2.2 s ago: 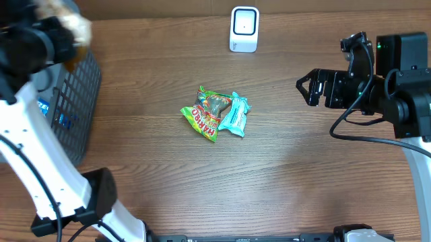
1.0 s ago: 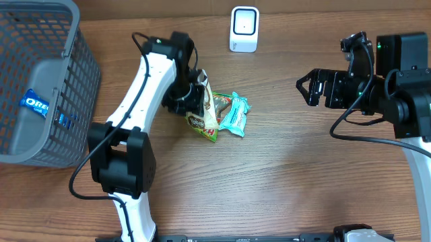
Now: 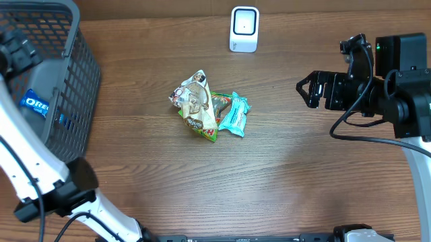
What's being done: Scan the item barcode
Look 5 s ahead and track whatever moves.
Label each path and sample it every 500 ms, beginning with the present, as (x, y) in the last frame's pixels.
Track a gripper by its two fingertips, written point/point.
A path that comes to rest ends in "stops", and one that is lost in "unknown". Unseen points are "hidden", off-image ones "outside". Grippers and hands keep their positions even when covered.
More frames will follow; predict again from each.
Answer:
brown and cream snack bag: (195, 101) (195, 101) (195, 101) (195, 101) (195, 101) (195, 101) (195, 101) (195, 101) (196, 102) (197, 109) (193, 120)
blue Oreo pack: (46, 110) (46, 110) (46, 110) (46, 108) (46, 105) (49, 96) (60, 56) (115, 45) (202, 81) (224, 110) (223, 118)
robot's left gripper: outside/(27, 60) (0, 117)/(25, 94) (29, 123)/(50, 104) (47, 134)/(65, 115) (61, 123)/(62, 122) (52, 111)/(53, 110) (20, 62)/(22, 61) (126, 57)/(128, 57) (207, 103)/(208, 103) (215, 121)/(217, 121) (207, 124)/(225, 124)

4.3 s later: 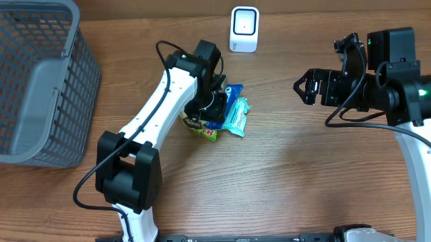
brown and cream snack bag: (198, 105) (195, 116) (191, 127) (191, 129) (191, 129) (190, 129) (189, 129) stops
blue Oreo pack: (224, 107) (223, 115) (222, 123) (222, 125) (222, 125) (221, 125) (220, 125) (219, 127) (221, 131) (229, 125) (240, 97)
robot's left gripper: (216, 119)/(217, 119) (206, 125)/(224, 126) (193, 79)/(212, 77) (162, 49)/(185, 46) (151, 49)/(188, 46) stops
robot's right gripper: (295, 89)/(329, 90) (295, 90)/(329, 91) (291, 87)/(321, 92) (248, 109)/(274, 114) (220, 120)/(241, 121) (218, 124)/(234, 125) (224, 128)/(230, 128) (211, 127)/(228, 129) (217, 137)/(222, 138) (217, 137)/(222, 137) (239, 90)/(239, 92)

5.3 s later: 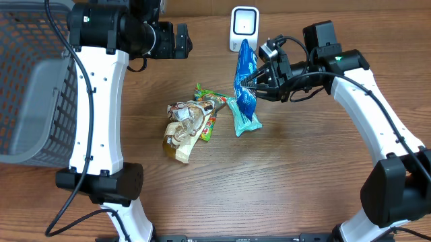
blue Oreo pack: (246, 81) (252, 115) (258, 139) (263, 125) (269, 132) (270, 134) (270, 136) (268, 136) (263, 135) (260, 135) (260, 135)
robot's right gripper: (243, 88)/(243, 91) (259, 134)/(263, 136) (256, 146)/(261, 146) (256, 129)/(264, 130) (262, 131)/(273, 134) (260, 143)/(270, 147) (254, 146)/(261, 149) (254, 150)/(258, 152) (249, 150)/(249, 150) (250, 140)/(257, 143) (268, 123)/(279, 131)

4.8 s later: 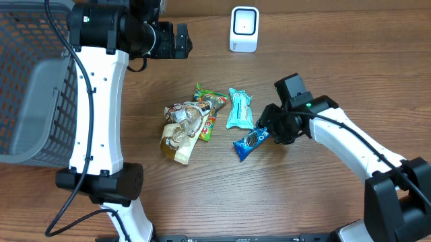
brown and cream snack bag: (184, 130) (183, 131) (183, 131) (181, 134) (178, 139) (173, 146) stops
blue Oreo pack: (259, 135) (260, 136) (261, 137) (273, 140) (285, 136) (279, 126) (270, 128) (269, 128) (268, 129) (262, 122) (250, 105)
robot's right gripper: (257, 125)/(271, 134) (276, 115)/(285, 122) (274, 123)/(279, 126) (281, 129)/(283, 129) (299, 115)/(299, 115) (286, 109)/(287, 109) (251, 114)/(259, 115) (273, 135)/(293, 134) (270, 146)/(285, 143) (275, 150)/(275, 150) (252, 131)/(252, 131)

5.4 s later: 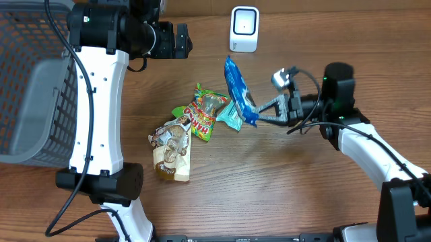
blue Oreo pack: (240, 91) (255, 65) (283, 39) (278, 44) (266, 71) (259, 56) (252, 30) (246, 15) (246, 15) (246, 15) hidden
robot's right gripper: (254, 114)/(253, 114) (271, 89)/(271, 89) (293, 66)/(292, 66) (285, 69)/(285, 69) (264, 93)/(264, 93) (270, 89)/(270, 89) (262, 45)/(262, 45) (248, 26)/(248, 26) (248, 33)/(248, 33) (251, 36)/(251, 36) (251, 25)/(251, 25)

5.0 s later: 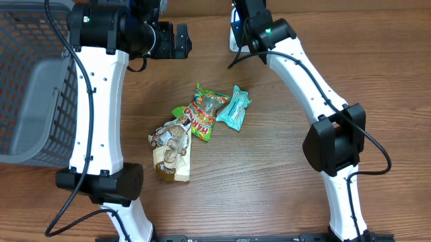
blue Oreo pack: hidden hidden (352, 34) (352, 76) (352, 110) stops
light teal packet: (234, 109) (234, 109) (234, 109) (234, 109) (234, 109) (234, 109) (234, 109) (235, 113) (236, 118) (240, 105) (250, 95)
robot's right gripper: (251, 25)/(251, 25) (264, 30)/(264, 30) (342, 62)/(342, 62) (346, 104)/(354, 107) (312, 87)/(324, 93) (245, 93)/(260, 97) (232, 103)/(246, 109) (236, 110)/(238, 111) (238, 122)/(239, 122) (240, 102)/(240, 103) (243, 98)/(243, 99)

